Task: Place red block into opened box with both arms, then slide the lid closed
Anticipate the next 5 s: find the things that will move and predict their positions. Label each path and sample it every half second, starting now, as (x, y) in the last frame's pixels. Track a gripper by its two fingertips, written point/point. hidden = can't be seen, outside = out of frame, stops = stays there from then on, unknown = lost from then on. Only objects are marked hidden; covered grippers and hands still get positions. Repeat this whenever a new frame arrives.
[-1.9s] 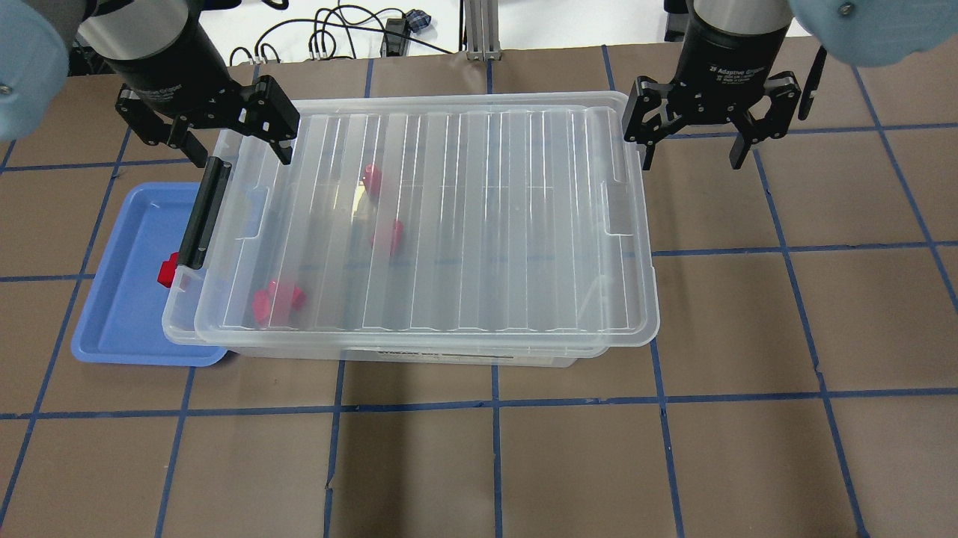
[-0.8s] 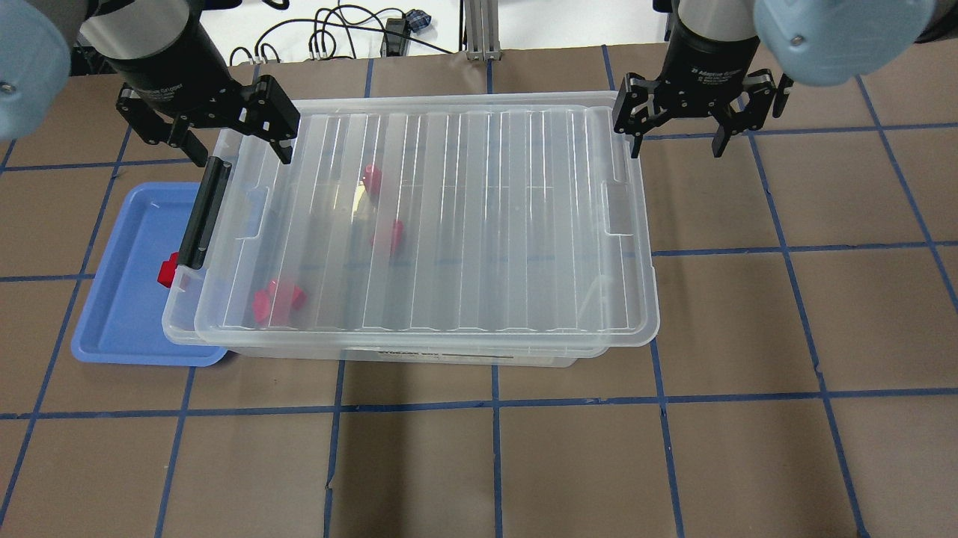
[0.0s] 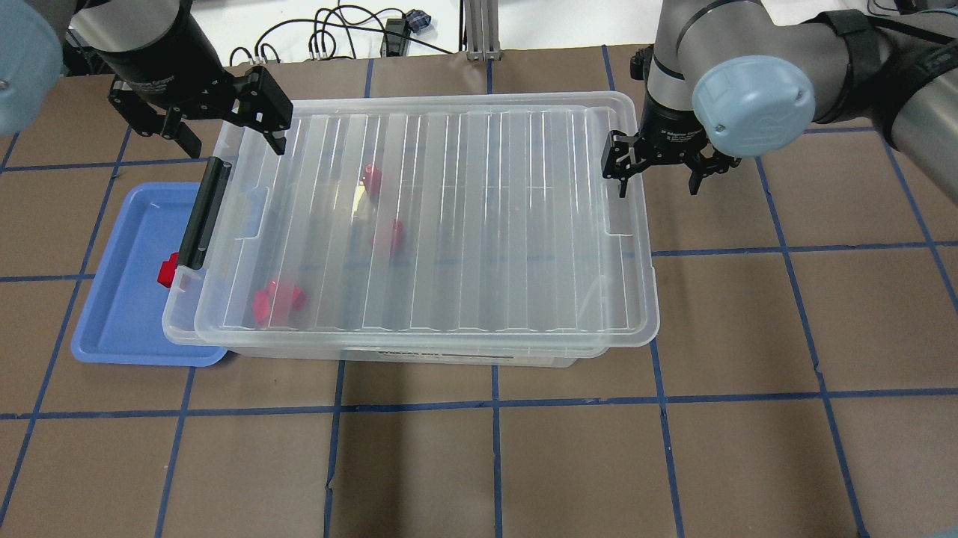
clear plastic lid: (433, 218) (487, 217) (545, 215) (577, 215) stops
red block: (171, 271) (171, 271) (171, 271) (171, 271) (171, 271) (171, 271) (171, 271) (170, 272) (161, 263) (135, 230) (110, 198)
robot's left gripper: (202, 152)/(279, 148) (144, 180)/(220, 172) (72, 228)/(133, 227) (80, 252)/(129, 258) (103, 268)/(150, 268) (126, 272)/(171, 272) (146, 268)/(192, 269) (149, 272)/(193, 272) (161, 276)/(181, 275) (133, 256)/(152, 256) (96, 206)/(117, 206)
robot's right gripper: (625, 190)/(690, 188) (682, 189)/(749, 181) (744, 182)/(814, 179) (774, 183)/(845, 183) (780, 182)/(854, 183) (767, 148)/(846, 150) (684, 141)/(765, 146) (667, 176)/(751, 183) stops

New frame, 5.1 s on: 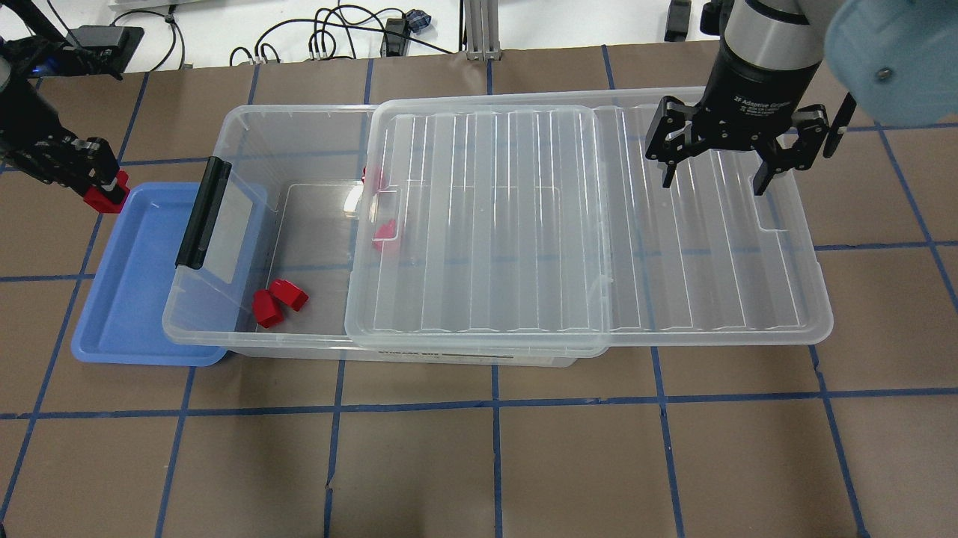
red block: (106, 193) (213, 198) (271, 207) (287, 218) (291, 229) (287, 237) (295, 243) (307, 249) stops
robot's left gripper: (100, 200)/(121, 200) (202, 199)/(225, 198) (265, 210)/(287, 208) (281, 221)/(302, 220) (287, 232)/(307, 232) (279, 243)/(299, 242) (289, 241)/(312, 240) (268, 228)/(321, 227) (241, 194)/(300, 194) (174, 137)/(249, 137) (188, 156)/(262, 155)
robot's right gripper: (669, 182)/(752, 189) (669, 183)/(752, 190) (670, 184)/(753, 191) (670, 184)/(753, 192) (671, 185)/(754, 192) (671, 185)/(754, 192) (671, 185)/(754, 192) (675, 184)/(757, 191) (762, 175)/(845, 186) (848, 186)/(926, 196) (839, 220)/(912, 231)

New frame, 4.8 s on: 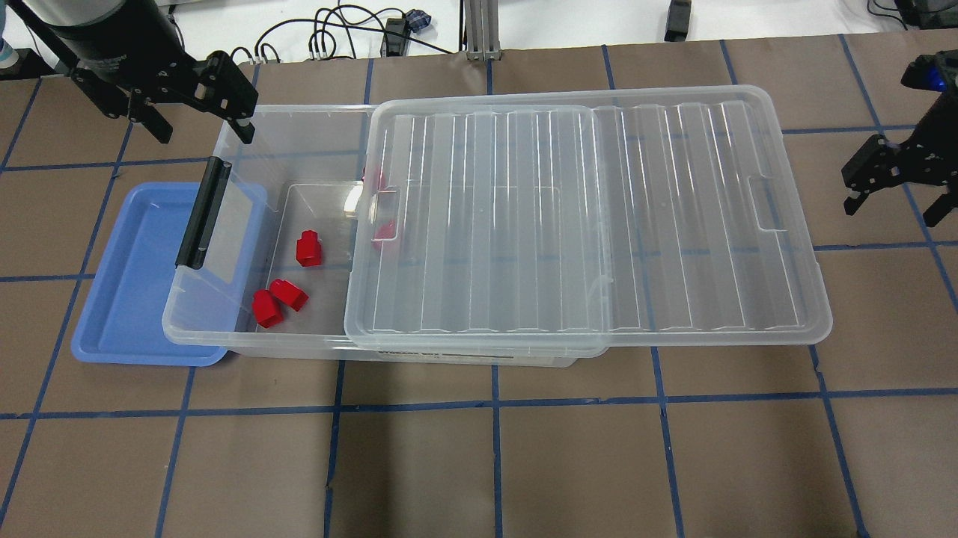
clear plastic lid: (582, 215) (582, 215) (540, 217) (495, 219) (458, 220) (440, 221) (436, 221) stops
robot's left gripper: (173, 139)/(248, 139) (210, 161)/(283, 164) (214, 178)/(289, 183) (197, 209)/(277, 206) (197, 205)/(277, 202) (212, 211)/(288, 207) (219, 214)/(293, 211) (211, 194)/(285, 189) (217, 173)/(290, 169) (221, 177)/(294, 173) (225, 180)/(297, 176)
robot's right gripper: (850, 209)/(924, 221) (822, 222)/(892, 232) (778, 216)/(845, 221) (716, 219)/(781, 215) (671, 223)/(735, 214) (653, 222)/(715, 211) (663, 185)/(733, 174) (649, 153)/(729, 151) stops

